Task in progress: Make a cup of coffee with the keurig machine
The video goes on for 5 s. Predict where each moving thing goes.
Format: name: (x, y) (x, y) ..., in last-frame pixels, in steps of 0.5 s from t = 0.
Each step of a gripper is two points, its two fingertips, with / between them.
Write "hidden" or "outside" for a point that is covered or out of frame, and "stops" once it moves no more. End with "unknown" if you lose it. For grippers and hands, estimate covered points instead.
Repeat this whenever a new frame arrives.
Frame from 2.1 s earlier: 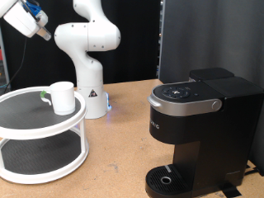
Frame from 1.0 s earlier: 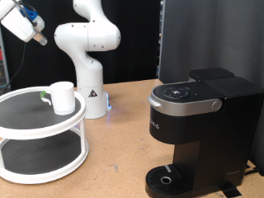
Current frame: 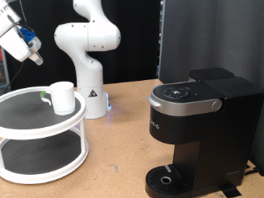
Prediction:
white mug with green-marked handle: (61, 98) (61, 98) (61, 98) (61, 98) (61, 98) (61, 98) (61, 98) (62, 98) (62, 95) (64, 86) (72, 82)
white robot gripper: (41, 63)/(40, 57) (40, 69)/(40, 63) (40, 77)/(42, 69) (42, 86)/(45, 76) (44, 92)/(47, 82) (45, 97)/(48, 86) (47, 100)/(50, 90) (48, 99)/(50, 91) (49, 97)/(50, 90) (50, 88)/(51, 82) (58, 84)/(60, 78)

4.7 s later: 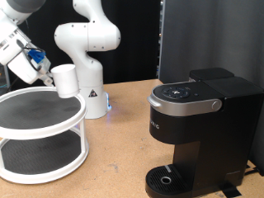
white mug with green-marked handle: (64, 81) (78, 84) (92, 86) (104, 91) (110, 96) (110, 108) (114, 125) (117, 138) (124, 145) (133, 149) (143, 153)
white robot gripper: (51, 83)/(52, 77) (63, 84)/(65, 79) (76, 86)/(78, 81) (90, 90)/(91, 85) (95, 95)/(97, 90) (96, 106)/(98, 101) (99, 123)/(101, 118) (103, 137)/(106, 131) (109, 143)/(112, 138) (118, 148)/(121, 142) (129, 152)/(131, 146)

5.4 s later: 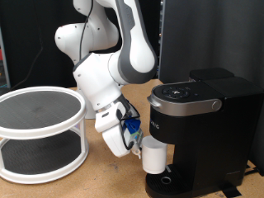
white mug with green-marked handle: (153, 154) (157, 159) (161, 163) (163, 167) stops
white robot gripper: (139, 153)/(141, 147) (143, 156)/(146, 150) (147, 159)/(150, 152) (145, 159)/(150, 146) (136, 155)/(140, 140) (124, 142)/(127, 125) (125, 134)/(127, 118) (125, 114)/(129, 99) (126, 96)/(130, 82) (127, 86)/(131, 72) (130, 77)/(133, 64)

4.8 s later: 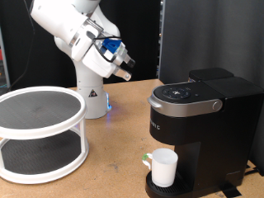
white robot gripper: (129, 77)/(133, 65) (132, 76)/(134, 64) (148, 71)/(143, 59) (168, 59)/(163, 47) (188, 47)/(184, 36) (181, 59)/(172, 47) (163, 72)/(149, 57) (155, 77)/(141, 61) (150, 73)/(135, 56) (156, 63)/(140, 47) (168, 60)/(151, 46)

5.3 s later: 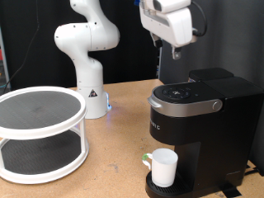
white robot gripper: (176, 59)/(159, 47) (187, 58)/(170, 47) (189, 62)/(169, 51) (186, 65)/(169, 57) (184, 69)/(172, 63) (182, 72)/(175, 69) (177, 80)/(174, 78) (174, 86)/(171, 84) (174, 95)/(170, 92) stops

